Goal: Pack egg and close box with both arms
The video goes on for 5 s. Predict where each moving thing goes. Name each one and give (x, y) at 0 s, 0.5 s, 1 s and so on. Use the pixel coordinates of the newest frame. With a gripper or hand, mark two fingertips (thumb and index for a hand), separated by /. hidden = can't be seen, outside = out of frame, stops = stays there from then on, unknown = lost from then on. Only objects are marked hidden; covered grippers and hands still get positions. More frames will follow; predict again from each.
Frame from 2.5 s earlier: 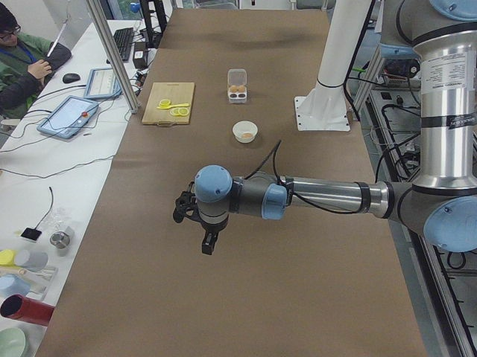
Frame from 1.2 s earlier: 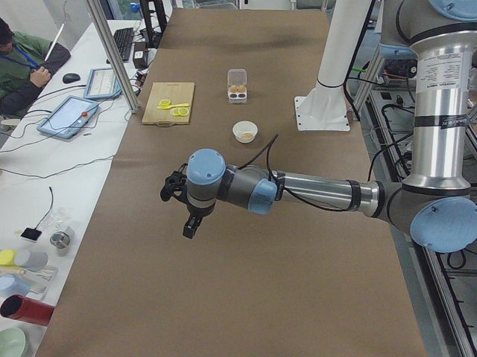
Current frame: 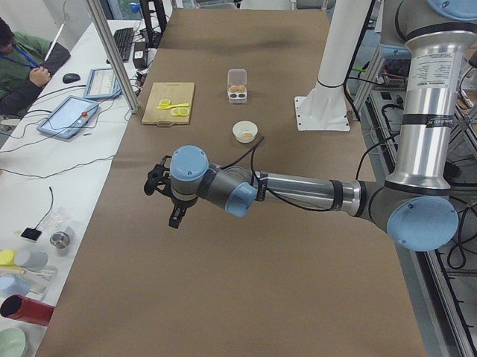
robot's left gripper: (177, 221)/(188, 197) (181, 202)/(192, 180) (198, 175)/(205, 155) (217, 148)/(220, 130) (237, 133)/(236, 117) (245, 130)/(242, 117) (243, 132)/(243, 119) (243, 134)/(245, 122) (245, 136)/(247, 123) (246, 137)/(247, 125) (245, 141)/(246, 129)
robot's right gripper: (238, 8)/(235, 2) (227, 18)/(224, 12) (222, 29)/(220, 23) (221, 40)/(220, 33) (223, 49)/(223, 41) (224, 51)/(223, 44) stops

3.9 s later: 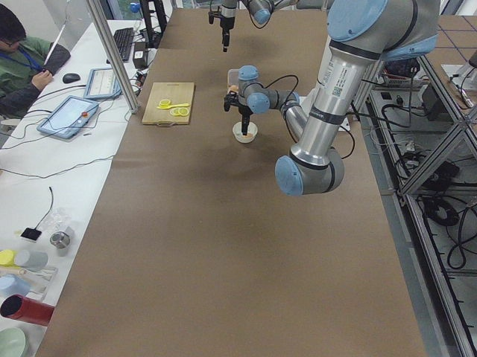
brown egg: (247, 135) (247, 135) (247, 135) (247, 135) (248, 129) (246, 122) (237, 111) (232, 102) (233, 98) (235, 94) (238, 93)
robot's left gripper: (245, 135)/(247, 123) (246, 137)/(247, 125) (246, 140)/(247, 128) (245, 140)/(246, 130) (247, 136)/(248, 129) (243, 127)/(244, 120) (237, 116)/(238, 108) (231, 105)/(234, 98) (230, 96)/(236, 91) (233, 87)/(239, 82) (237, 90)/(243, 85)

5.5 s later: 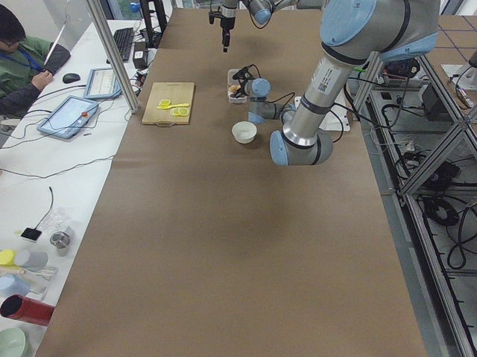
human hand on the left: (46, 71)/(51, 74) (39, 80)/(45, 84) (34, 90)/(40, 93) (32, 97)/(37, 99) (31, 99)/(35, 101) (31, 101)/(33, 104) (30, 102)/(31, 106) stops
human hand on the right: (40, 74)/(43, 81) (35, 78)/(37, 86) (32, 82)/(34, 89) (33, 83)/(36, 91) (50, 78)/(55, 82) (68, 72)/(73, 72) (86, 67)/(92, 63) (87, 68)/(95, 64) (87, 71)/(95, 67) (89, 71)/(99, 67) (90, 71)/(102, 67)
robot's left gripper: (237, 92)/(244, 87) (236, 91)/(242, 86) (236, 91)/(243, 86) (235, 89)/(243, 82) (228, 87)/(235, 80) (216, 89)/(223, 81) (202, 104)/(208, 94) (191, 132)/(194, 121) (179, 174)/(182, 164) (169, 206)/(176, 195) (169, 211)/(176, 200)
robot's right gripper: (225, 53)/(224, 45) (225, 53)/(224, 45) (225, 53)/(224, 45) (225, 53)/(224, 45) (225, 53)/(224, 45) (226, 54)/(225, 47) (230, 59)/(229, 54) (233, 62)/(233, 62) (236, 65)/(236, 65) (240, 73)/(240, 73) (243, 81)/(243, 81)

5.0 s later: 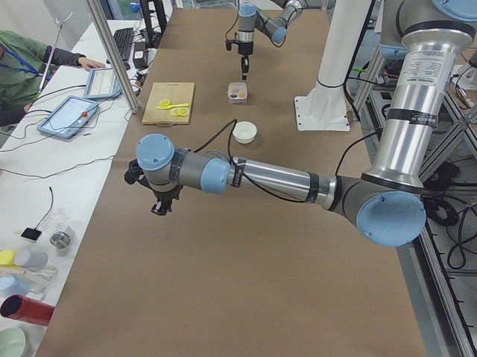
robot's left gripper: (169, 210)/(176, 199) (178, 244)/(188, 223) (197, 263)/(204, 235) (207, 257)/(209, 230) (209, 258)/(211, 230) (206, 248)/(209, 221) (205, 243)/(209, 216) stops
robot's right gripper: (243, 81)/(243, 81) (235, 75)/(235, 74) (219, 57)/(221, 52) (207, 32)/(208, 24) (209, 13)/(208, 5) (230, 7)/outside (238, 6)/outside stops

